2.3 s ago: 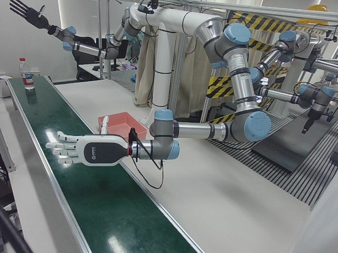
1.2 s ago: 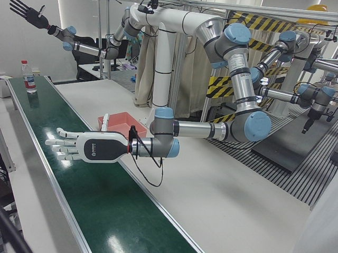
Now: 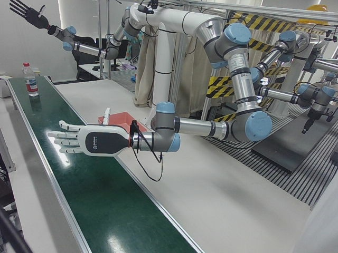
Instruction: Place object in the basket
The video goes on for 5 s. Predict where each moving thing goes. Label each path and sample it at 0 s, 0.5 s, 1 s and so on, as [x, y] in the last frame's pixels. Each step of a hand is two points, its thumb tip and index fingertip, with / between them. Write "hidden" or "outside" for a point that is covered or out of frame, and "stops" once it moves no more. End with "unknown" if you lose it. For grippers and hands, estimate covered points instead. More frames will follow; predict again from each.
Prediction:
clear plastic bottle with red cap: [31, 81] [32, 83] [33, 84] [34, 86] [36, 88] [37, 90] [38, 91] [39, 93] [41, 95] [42, 97] [43, 99]

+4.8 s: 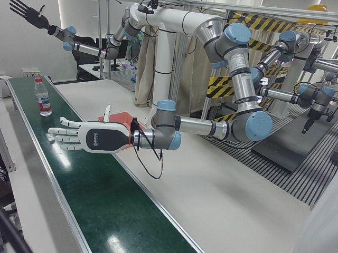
clear plastic bottle with red cap: [43, 98] [44, 100] [45, 102] [47, 104] [48, 107] [50, 109] [52, 112] [54, 115] [56, 118] [58, 122] [60, 125]
right robot hand (white): [109, 106]/[62, 119] [109, 105]/[62, 118] [109, 106]/[61, 118] [108, 106]/[60, 118] [103, 107]/[56, 119] [97, 109]/[51, 121] [93, 111]/[47, 124] [89, 115]/[43, 129] [88, 114]/[44, 127] stops

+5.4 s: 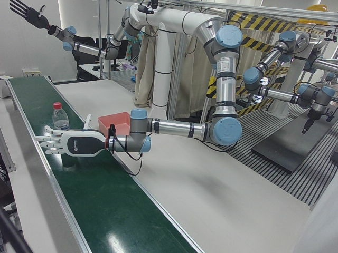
clear plastic bottle with red cap: [62, 127] [63, 130] [65, 132] [67, 135] [69, 129] [72, 122] [85, 112] [99, 101] [108, 93] [109, 92] [113, 93]
right robot hand (white): [90, 115]/[46, 127] [89, 115]/[46, 126] [88, 114]/[46, 125] [87, 113]/[46, 124] [80, 111]/[49, 117] [73, 108]/[52, 109] [87, 98]/[68, 98] [101, 88]/[85, 88] [110, 81]/[95, 81] [113, 78]/[95, 78] [120, 74]/[94, 75]

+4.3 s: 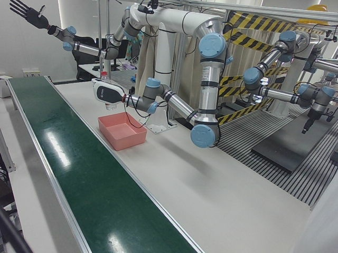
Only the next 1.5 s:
clear plastic bottle with red cap: [108, 92] [111, 93] [115, 94] [124, 118]
right robot hand (white): [110, 80]/[95, 80] [117, 75]/[95, 76] [124, 71]/[94, 73] [126, 70]/[90, 71]

